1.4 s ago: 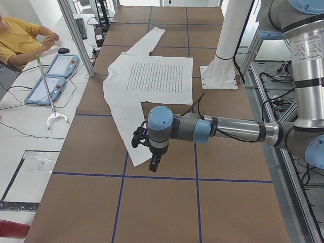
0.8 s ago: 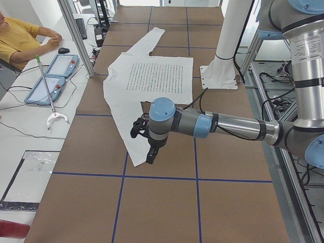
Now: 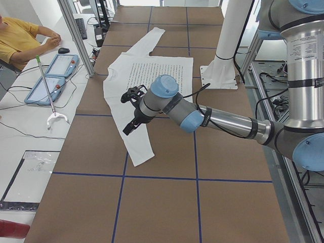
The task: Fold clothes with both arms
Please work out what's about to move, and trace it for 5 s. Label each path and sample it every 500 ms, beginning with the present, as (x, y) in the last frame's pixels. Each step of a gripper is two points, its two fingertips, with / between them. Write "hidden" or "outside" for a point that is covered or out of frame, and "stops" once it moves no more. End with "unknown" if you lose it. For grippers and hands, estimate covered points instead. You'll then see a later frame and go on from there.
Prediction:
robot's left gripper: (127, 134)/(140, 123) (119, 141)/(133, 130) (119, 141)/(133, 130) (119, 141)/(133, 130) (120, 141)/(134, 130) (120, 141)/(134, 130) (121, 141)/(134, 130) (121, 141)/(134, 130) (121, 142)/(135, 131) (125, 152)/(137, 139) (135, 164)/(143, 148)
robot's right gripper: (163, 0)/outside (159, 6)/(157, 2) (154, 19)/(154, 15) (155, 26)/(155, 22) (157, 29)/(156, 26) (156, 29)/(156, 26) (156, 29)/(156, 27) (156, 29)/(156, 28) (153, 26)/(153, 26) (148, 18)/(148, 18) (139, 16)/(139, 16)

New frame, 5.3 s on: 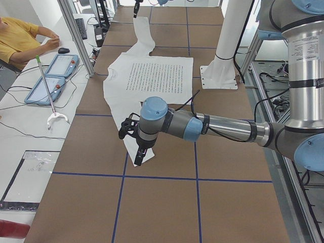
robot's left gripper: (139, 163)/(146, 146) (141, 164)/(147, 147) (141, 165)/(147, 148) (140, 165)/(147, 148) (141, 166)/(147, 149) (132, 159)/(140, 143) (120, 151)/(131, 138) (130, 154)/(140, 141) (140, 159)/(149, 148) (145, 158)/(155, 148) (147, 158)/(156, 149)
robot's right gripper: (134, 19)/(134, 19) (129, 33)/(129, 33) (124, 53)/(124, 53) (123, 64)/(123, 64) (119, 68)/(123, 64) (117, 62)/(122, 55) (124, 42)/(126, 36) (137, 22)/(136, 17) (148, 16)/(146, 11) stops

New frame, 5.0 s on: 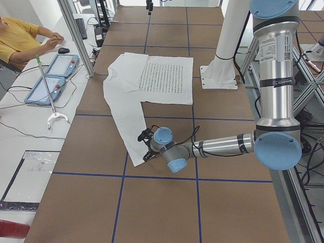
white printed long-sleeve shirt: (143, 92) (143, 92) (143, 92) (143, 92) (143, 89) (144, 85) (146, 82) (148, 80) stops
robot's left gripper: (147, 158)/(156, 149) (147, 158)/(155, 151) (149, 157)/(153, 153) (151, 153)/(151, 153) (143, 139)/(143, 139) (119, 108)/(120, 108) (113, 71)/(114, 71) (128, 48)/(128, 48) (144, 49)/(145, 46) (143, 54)/(148, 46) (130, 68)/(138, 60)
robot's right gripper: (150, 15)/(148, 10) (150, 15)/(148, 10) (150, 15)/(148, 10) (150, 15)/(148, 10) (150, 15)/(148, 10) (150, 15)/(148, 10) (150, 15)/(148, 10) (150, 14)/(148, 9) (149, 14)/(148, 9) (148, 15)/(147, 10) (143, 32)/(143, 26)

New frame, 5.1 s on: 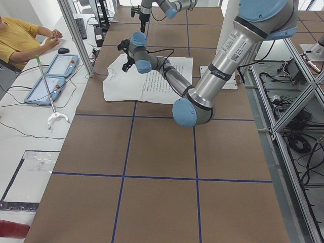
robot's left gripper: (125, 72)/(134, 65) (116, 87)/(127, 80) (115, 90)/(127, 83) (116, 90)/(127, 84) (116, 90)/(128, 84) (116, 90)/(128, 83) (116, 90)/(128, 83) (116, 90)/(128, 83) (116, 89)/(128, 83) (116, 89)/(128, 82) (120, 88)/(130, 80)
robot's right gripper: (141, 39)/(141, 32) (138, 59)/(138, 52) (136, 70)/(136, 63) (137, 72)/(137, 66) (138, 72)/(138, 67) (138, 72)/(138, 67) (138, 70)/(138, 69) (137, 64)/(137, 64) (137, 57)/(137, 57) (137, 56)/(137, 55) (138, 57)/(138, 51)

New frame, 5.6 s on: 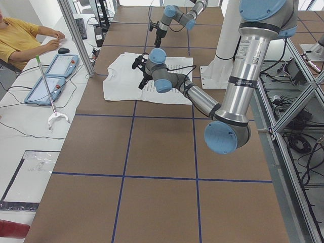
robot's left gripper: (146, 89)/(153, 79) (170, 96)/(173, 85) (184, 103)/(185, 93) (188, 104)/(188, 98) (190, 104)/(190, 100) (191, 104)/(191, 100) (191, 102)/(191, 101) (192, 95)/(192, 95) (193, 90)/(193, 90) stops
robot's right gripper: (159, 50)/(159, 44) (178, 49)/(179, 44) (184, 51)/(185, 46) (184, 51)/(185, 46) (185, 51)/(185, 47) (185, 51)/(185, 47) (185, 52)/(186, 47) (187, 53)/(188, 49) (189, 57)/(189, 54) stops

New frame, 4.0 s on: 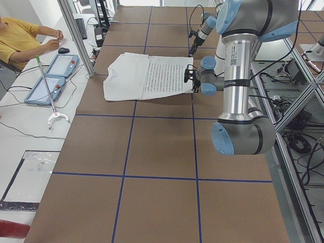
robot's left gripper: (193, 90)/(193, 90) (193, 89)/(193, 89) (193, 89)/(193, 89) (193, 89)/(193, 89) (193, 89)/(193, 89) (193, 88)/(193, 88) (196, 80)/(196, 80) (194, 65)/(194, 65) (169, 63)/(169, 62) (142, 74)/(142, 74) (127, 88)/(127, 88)
robot's right gripper: (189, 57)/(189, 54) (189, 58)/(190, 56) (190, 59)/(190, 56) (190, 59)/(191, 57) (191, 59)/(191, 57) (190, 57)/(190, 57) (192, 41)/(192, 41) (188, 28)/(188, 28) (172, 23)/(172, 23) (151, 30)/(151, 30) (135, 43)/(135, 43)

